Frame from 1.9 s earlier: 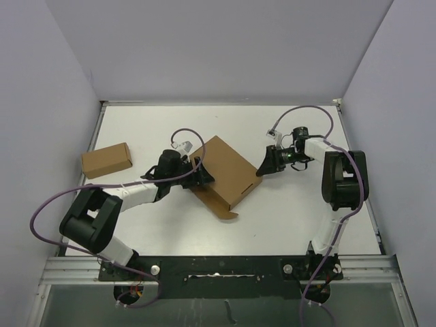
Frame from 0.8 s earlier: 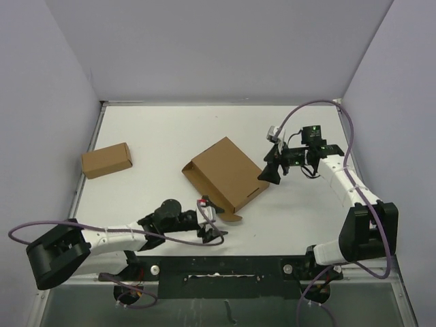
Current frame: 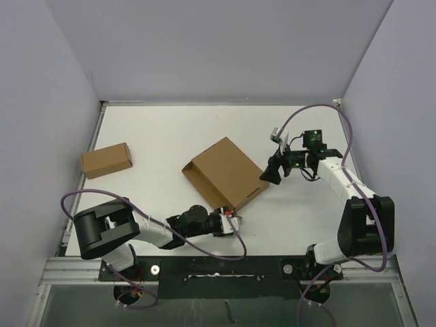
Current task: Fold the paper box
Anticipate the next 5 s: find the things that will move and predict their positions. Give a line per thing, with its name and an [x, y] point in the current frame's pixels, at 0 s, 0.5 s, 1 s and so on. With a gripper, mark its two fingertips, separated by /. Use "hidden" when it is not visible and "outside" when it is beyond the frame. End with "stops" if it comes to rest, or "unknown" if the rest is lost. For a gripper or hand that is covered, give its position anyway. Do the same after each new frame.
robot's left gripper: [236, 214]/[238, 224] [236, 217]/[237, 221] [237, 215]/[237, 216] [236, 213]/[236, 214] [231, 210]/[232, 210] [229, 209]/[230, 210] stops
robot's right gripper: [260, 177]/[268, 163] [261, 175]/[269, 163] [258, 178]/[267, 172] [260, 180]/[267, 178] stops

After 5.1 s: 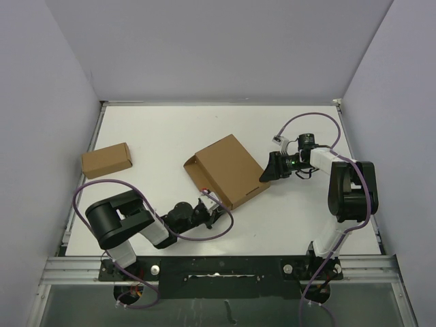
robot's left gripper: [226, 208]/[227, 209] [228, 208]/[229, 209] [231, 205]/[232, 206] [227, 200]/[234, 207] [205, 199]/[222, 208] [195, 212]/[212, 211] [204, 209]/[219, 203] [213, 204]/[227, 194] [219, 203]/[229, 196] [223, 200]/[230, 195] [197, 194]/[213, 182]

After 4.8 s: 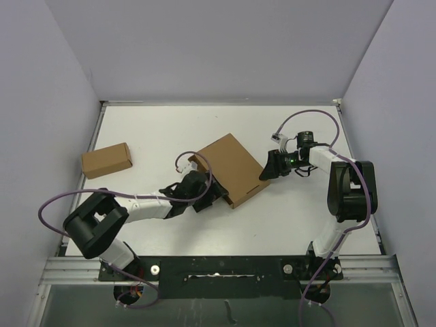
robot's left gripper: [211, 202]/[227, 192] [186, 189]/[201, 176] [191, 181]/[204, 168] [202, 165]/[204, 162] [199, 167]/[205, 162] [183, 164]/[195, 156] [191, 162]/[198, 156] [197, 155]/[199, 154] [190, 166]/[201, 160] [213, 207]/[224, 199] [225, 205]/[234, 197]

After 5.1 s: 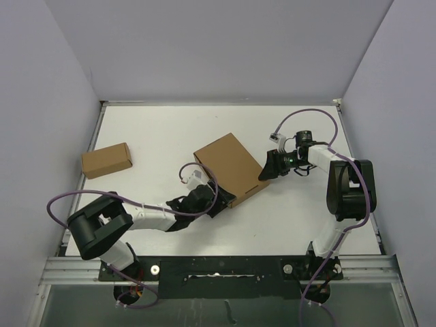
large brown cardboard box: [232, 170] [231, 170] [231, 170] [231, 170] [233, 170] [234, 170] [236, 170] [237, 168] [238, 167] [236, 167] [217, 161]
robot's left gripper: [226, 204]/[234, 197] [232, 201]/[234, 199] [222, 205]/[236, 198] [193, 183]/[207, 175] [204, 179]/[216, 170] [208, 181]/[220, 170] [212, 177]/[222, 167] [213, 174]/[221, 164] [215, 173]/[222, 165] [213, 171]/[220, 164] [192, 157]/[202, 153]
robot's right gripper: [259, 179]/[265, 176] [259, 178]/[265, 175] [259, 177]/[265, 175] [263, 176]/[267, 176] [266, 176]/[269, 176] [267, 176]/[270, 177] [268, 176]/[270, 177] [269, 175]/[271, 176] [270, 175]/[272, 176] [272, 173]/[277, 174] [277, 168]/[283, 168]

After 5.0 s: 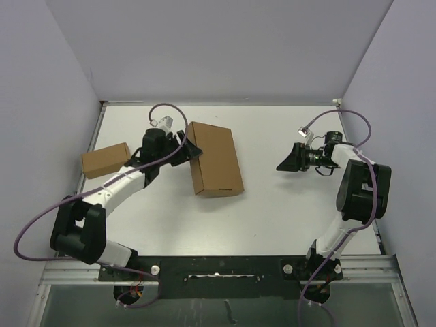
large brown cardboard box: [215, 160] [208, 168] [222, 175] [237, 186] [237, 190] [237, 190] [240, 165] [239, 160] stops
robot's left gripper: [190, 156]/[201, 151] [194, 143]/[208, 148] [220, 154]/[237, 167] [239, 166]/[258, 179] [208, 187]/[218, 189] [201, 215]/[205, 215] [199, 180]/[204, 178] [182, 155]/[196, 151] [160, 130]/[178, 131] [144, 123]/[166, 129] [144, 132]/[166, 139]
robot's right gripper: [277, 168]/[283, 168] [272, 171]/[277, 170] [272, 172]/[277, 171] [274, 173]/[279, 172] [290, 167]/[290, 166] [266, 217]/[265, 216] [242, 204]/[241, 201] [253, 180]/[253, 175] [286, 138]/[304, 117] [293, 124]/[317, 105] [296, 122]/[322, 108]

